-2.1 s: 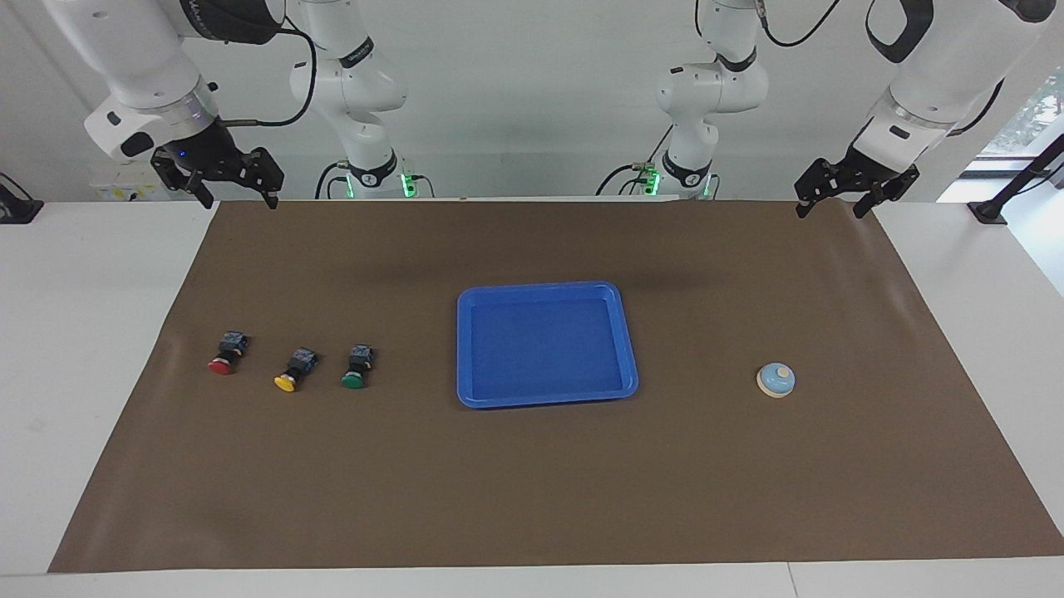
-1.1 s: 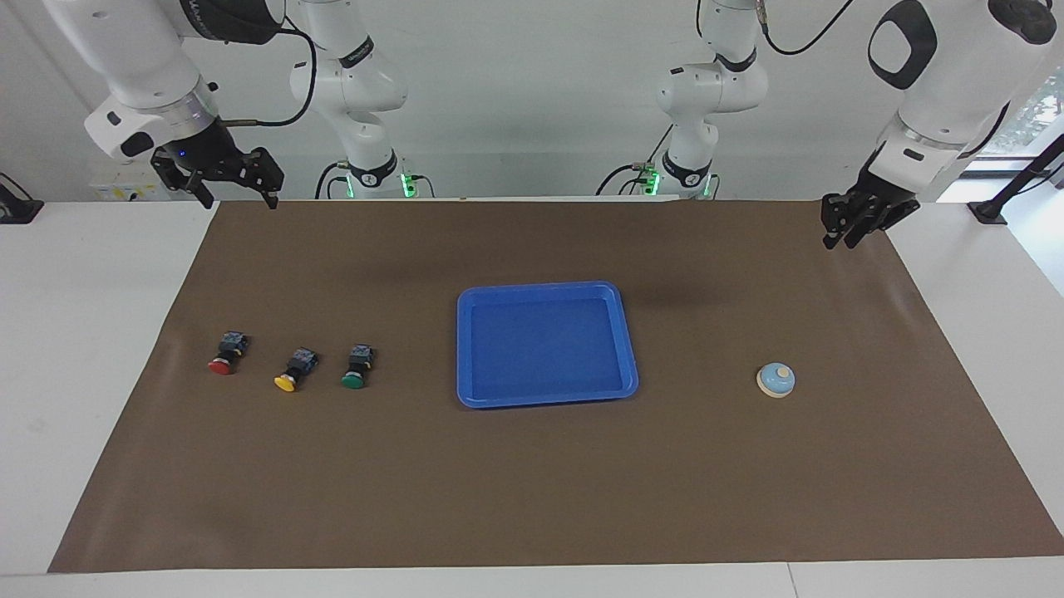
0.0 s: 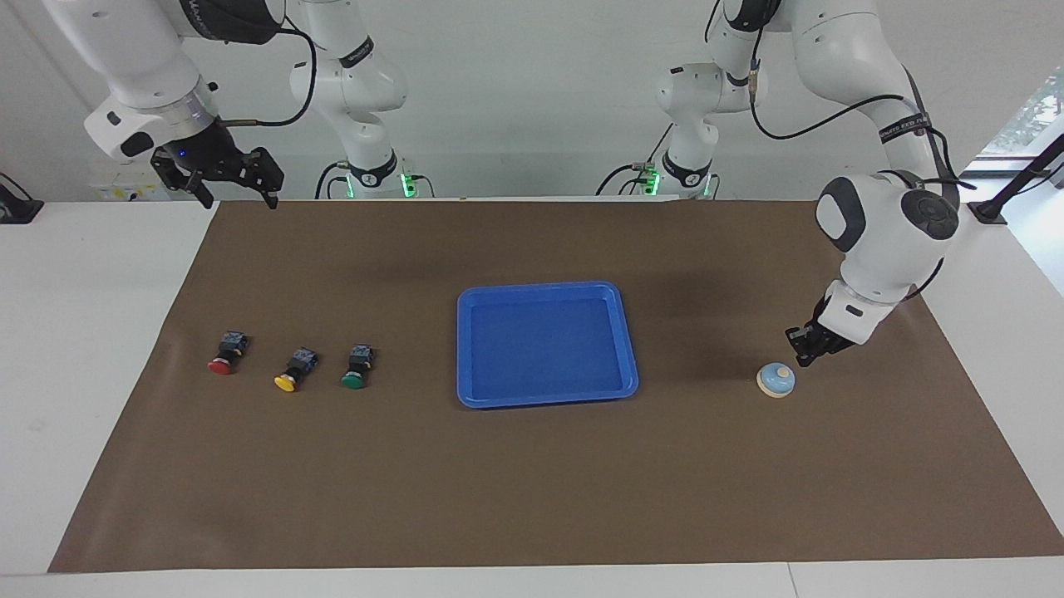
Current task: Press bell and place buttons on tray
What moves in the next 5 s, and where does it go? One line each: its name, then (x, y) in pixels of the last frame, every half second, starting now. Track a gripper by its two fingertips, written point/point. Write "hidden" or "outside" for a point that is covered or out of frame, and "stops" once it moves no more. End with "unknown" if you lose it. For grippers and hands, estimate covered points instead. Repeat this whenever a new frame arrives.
robot's left gripper: (807, 362)/(807, 362) (795, 368)/(795, 368) (790, 372)/(791, 372) (787, 375)/(787, 375) (797, 360)/(798, 360) (823, 277)/(831, 276) (816, 222)/(866, 218) (813, 220)/(866, 216) (808, 217)/(861, 214) stops
robot's right gripper: (210, 202)/(271, 203) (210, 202)/(271, 203) (210, 202)/(271, 203) (210, 202)/(271, 203) (210, 202)/(271, 203) (210, 202)/(271, 203) (210, 202)/(271, 203) (210, 202)/(271, 203) (208, 202)/(268, 203) (208, 199)/(268, 201) (221, 225)/(280, 226)

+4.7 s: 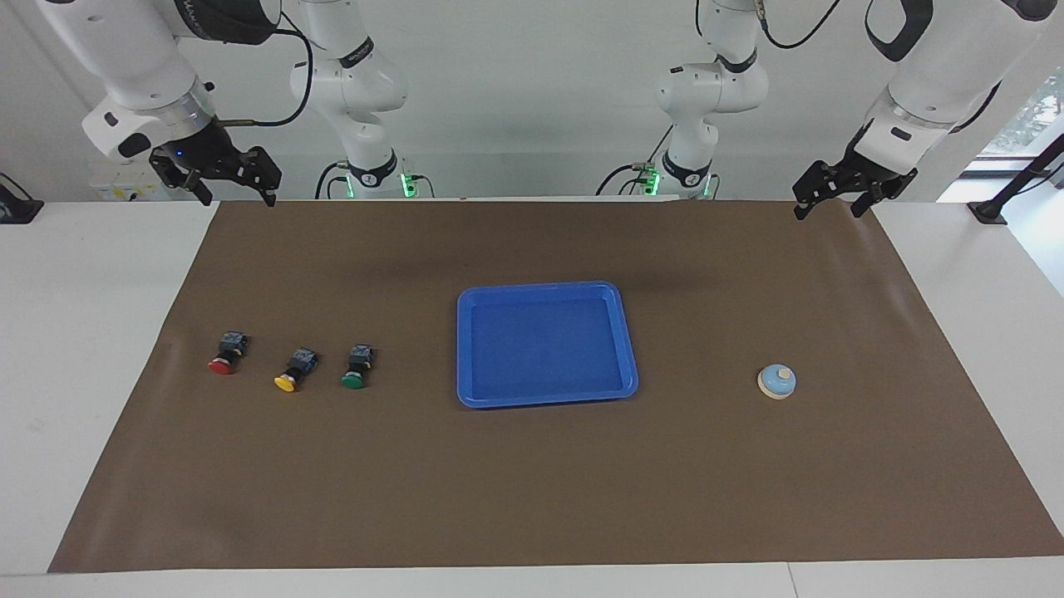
green push button: (357, 365) (357, 365) (357, 365) (357, 365) (357, 365) (357, 365) (357, 365) (377, 357) (408, 347) (481, 334) (493, 344)
robot's right gripper: (209, 200)/(268, 201) (246, 244)/(302, 245) (310, 319)/(361, 323) (332, 354)/(379, 358) (339, 368)/(384, 372) (339, 366)/(383, 369) (348, 370)/(371, 372) (350, 370)/(370, 372) (406, 348)/(427, 351) (477, 337)/(497, 339) (487, 348)/(506, 350)

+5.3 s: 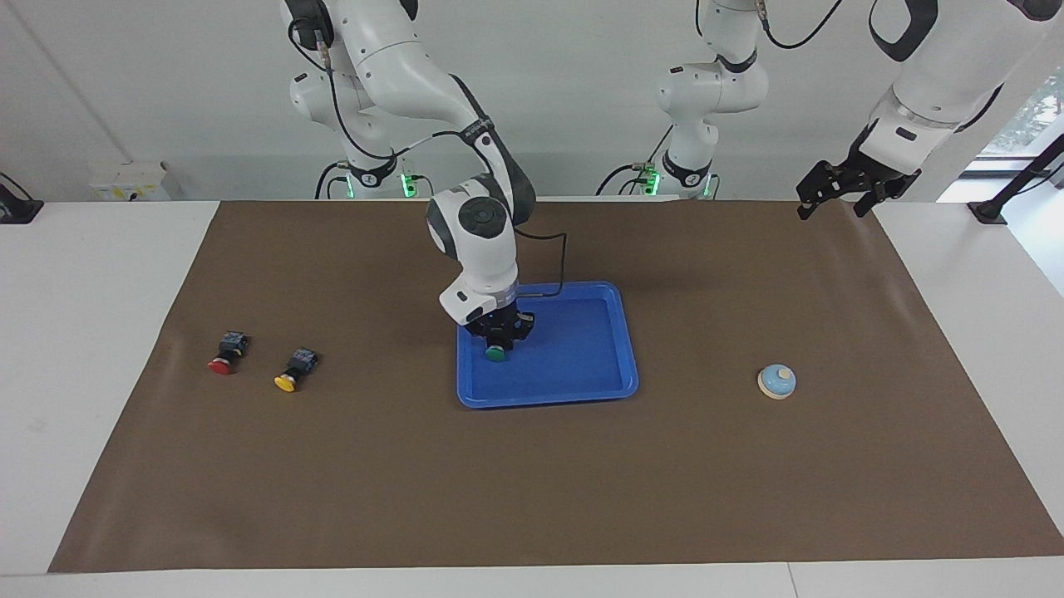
yellow push button: (296, 369) (296, 369) (296, 369) (296, 369) (296, 369) (296, 369) (296, 370) (299, 368) (356, 358) (464, 329) (529, 325)
robot's right gripper: (491, 345)/(510, 347) (481, 345)/(512, 348) (437, 333)/(482, 343) (322, 331)/(369, 341) (282, 339)/(324, 353) (278, 354)/(317, 369) (287, 366)/(316, 377) (295, 363)/(313, 370) (339, 354)/(359, 358) (470, 319)/(490, 322) (531, 321)/(550, 322)

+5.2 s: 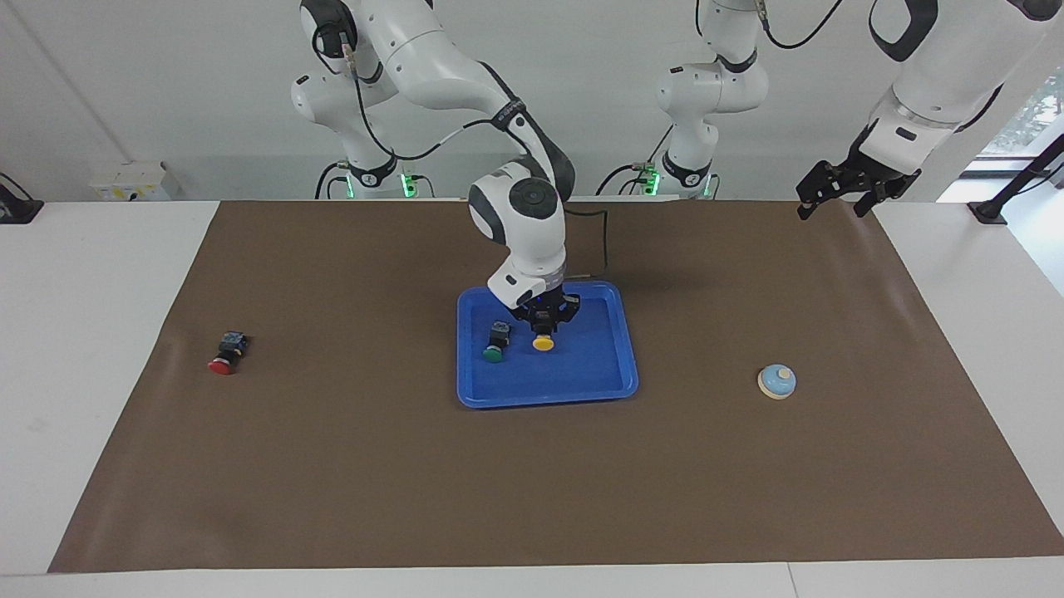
red push button: (228, 352) (228, 352) (228, 352) (228, 352) (228, 352) (228, 352) (228, 352) (228, 352) (239, 353) (299, 352) (448, 323)
robot's right gripper: (535, 328)/(554, 329) (532, 330)/(557, 331) (520, 314)/(564, 321) (415, 299)/(463, 312) (261, 312)/(311, 325) (193, 334)/(241, 340) (195, 348)/(241, 353) (215, 352)/(242, 355) (228, 354)/(248, 355) (293, 350)/(315, 351) (441, 322)/(463, 322)

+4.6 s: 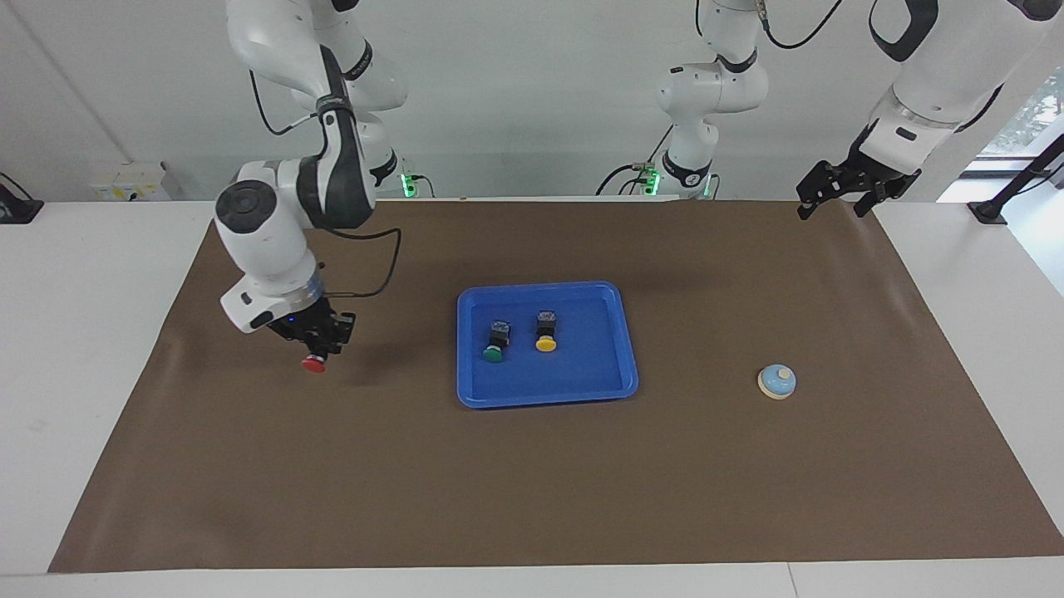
red push button: (321, 350) (472, 319) (558, 316) (581, 319) stops
robot's left gripper: (807, 213)/(859, 209) (807, 213)/(859, 209) (807, 213)/(859, 209) (807, 213)/(859, 209) (807, 213)/(859, 209) (807, 213)/(859, 209) (807, 213)/(859, 209) (809, 218)/(859, 215) (816, 260)/(822, 259) (796, 335)/(797, 335) (794, 359)/(795, 359)
robot's right gripper: (316, 348)/(338, 349) (465, 315)/(486, 315) (551, 316)/(571, 315) (575, 320)/(595, 319) (580, 322)/(599, 321) (562, 314)/(605, 313) (499, 300)/(547, 305) (367, 307)/(421, 311) (279, 274)/(336, 272) (243, 219)/(303, 218) (229, 219)/(290, 221)

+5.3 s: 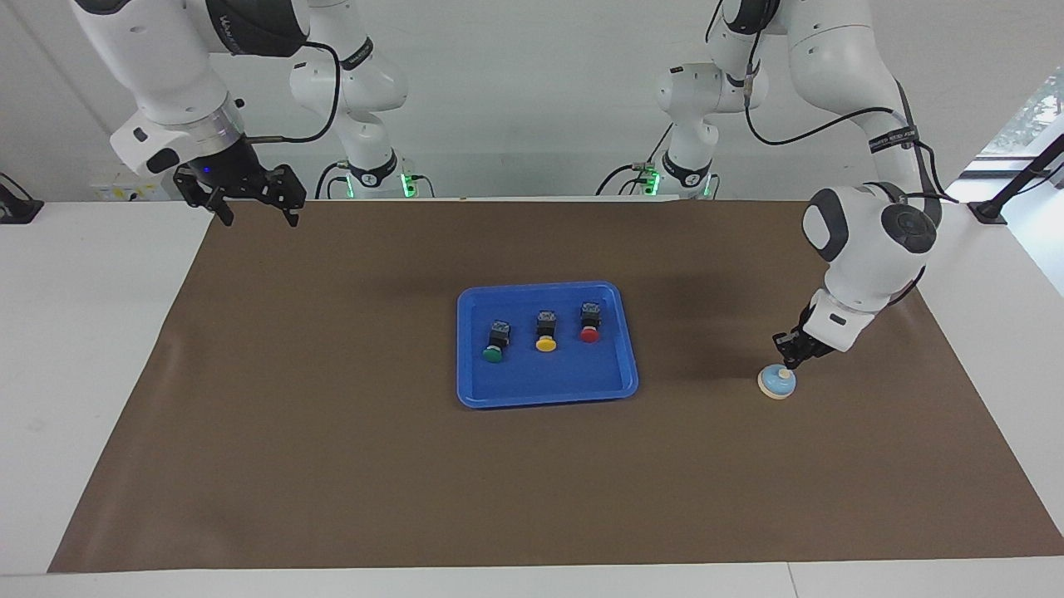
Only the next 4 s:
robot's left gripper: (794, 365)/(795, 365) (800, 370)/(801, 370) (798, 373)/(799, 373) (794, 379)/(794, 378) (794, 376)/(795, 376) (823, 311)/(845, 308) (819, 233)/(869, 228) stops

